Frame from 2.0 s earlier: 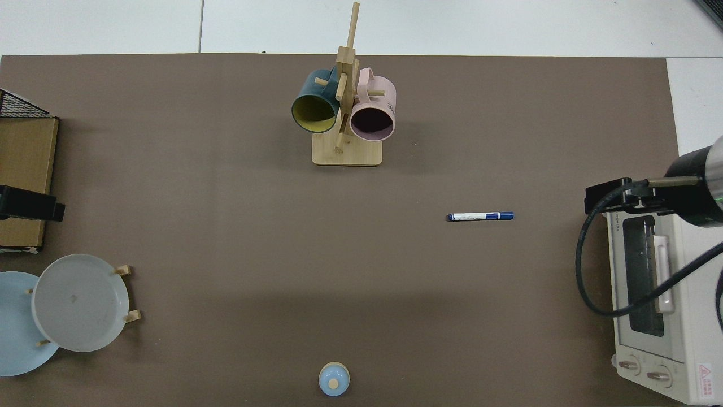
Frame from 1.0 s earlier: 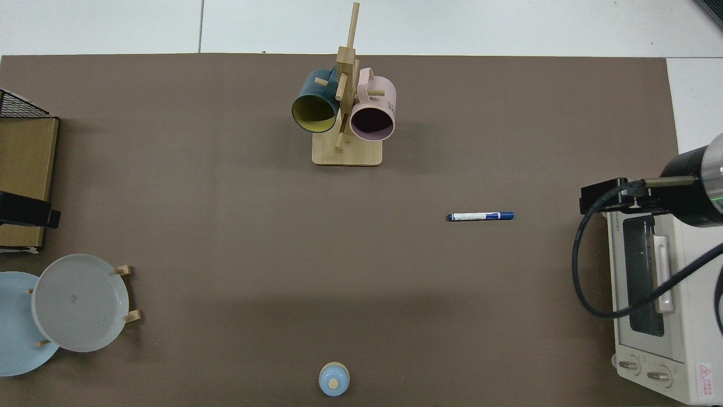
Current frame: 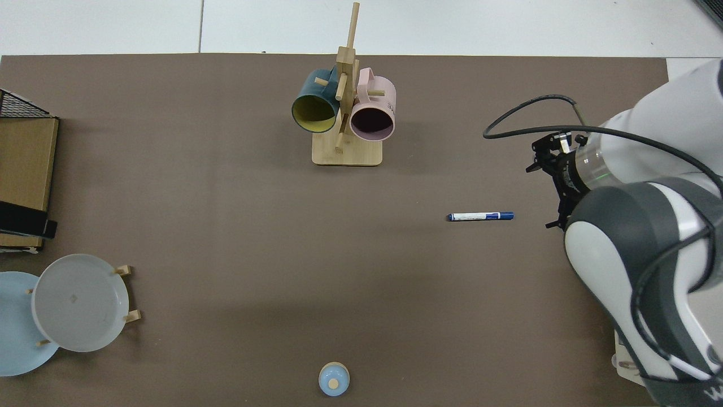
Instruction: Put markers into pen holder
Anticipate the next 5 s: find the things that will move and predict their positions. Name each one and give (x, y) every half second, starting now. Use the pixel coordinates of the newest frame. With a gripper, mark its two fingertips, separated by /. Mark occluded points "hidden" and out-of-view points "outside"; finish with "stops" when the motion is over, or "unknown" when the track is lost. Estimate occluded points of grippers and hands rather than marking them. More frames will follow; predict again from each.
blue and white marker: (480, 216) (480, 216) (480, 216) (480, 216) (480, 216) (480, 216) (481, 213) (496, 209) (520, 208) (495, 229) (420, 260)
left gripper: (56, 223)/(54, 236) (56, 223)/(54, 236) (56, 223)/(54, 236) (56, 223)/(54, 236) (57, 223)/(54, 236) (58, 223)/(55, 236) (58, 224)/(56, 237) (59, 224)/(57, 239) (61, 225)/(59, 240) (79, 229)/(74, 244) (129, 236)/(122, 259)
right gripper: (528, 170)/(548, 225) (510, 166)/(525, 216) (488, 184)/(499, 223) (486, 190)/(495, 227) (487, 198)/(493, 230) (494, 209)/(496, 223) (494, 207)/(497, 217) (508, 202)/(510, 211) (533, 200)/(536, 212) (506, 221)/(509, 233) (431, 252)/(434, 263)

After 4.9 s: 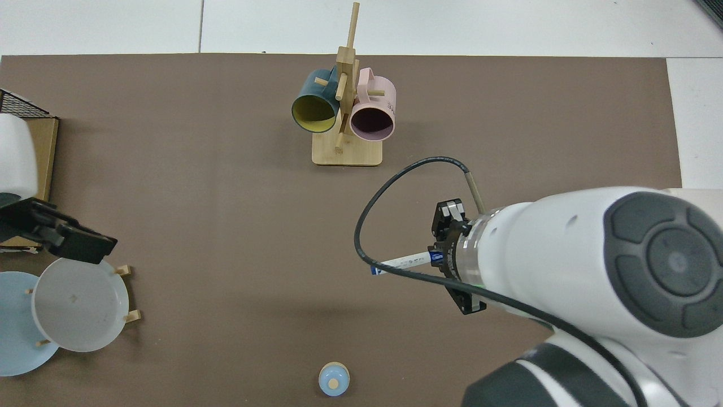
blue and white marker: (424, 259) (400, 266) (369, 275) (361, 274) (360, 272) (359, 266) (356, 259) (352, 256) (343, 249) (247, 246) (121, 252)
left gripper: (116, 241)/(106, 258) (193, 210)/(208, 264) (271, 213)/(291, 280) (313, 230)/(327, 296) (335, 246)/(341, 289) (342, 263)/(344, 276) (341, 257)/(343, 268) (338, 255)/(340, 265) (330, 247)/(333, 258) (234, 245)/(239, 256) (106, 252)/(110, 263)
right gripper: (435, 251)/(437, 262) (412, 258)/(414, 270) (380, 268)/(383, 279) (372, 267)/(374, 279) (372, 265)/(374, 276) (371, 259)/(373, 270) (367, 249)/(369, 266) (370, 236)/(378, 269) (392, 212)/(414, 258) (480, 191)/(485, 212) (528, 193)/(530, 215)

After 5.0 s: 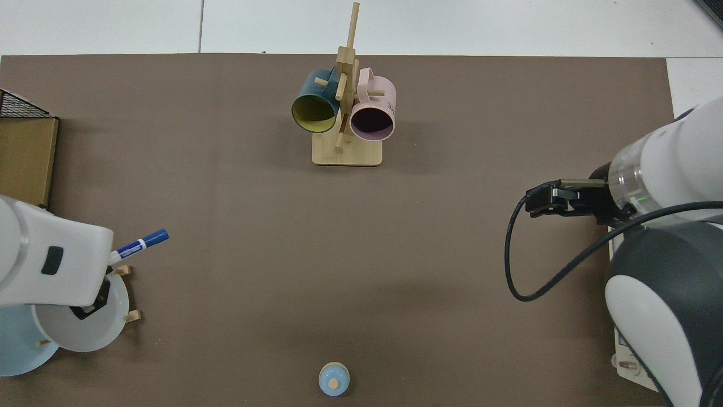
blue and white marker: (122, 252) (15, 231) hidden hidden hidden hidden hidden hidden hidden hidden hidden
left gripper: (107, 252)/(112, 263) (3, 230)/(4, 241) outside outside outside outside outside outside outside outside outside
right gripper: (528, 193)/(530, 215) (536, 196)/(540, 218) (534, 180)/(537, 203) (538, 170)/(540, 193) stops

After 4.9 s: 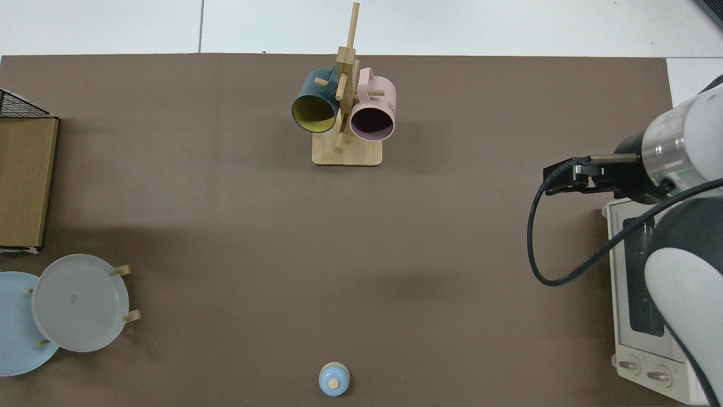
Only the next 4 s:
left gripper: outside outside outside outside outside outside (57, 217)/(48, 231) (106, 208)/(100, 223) (106, 200)/(101, 216)

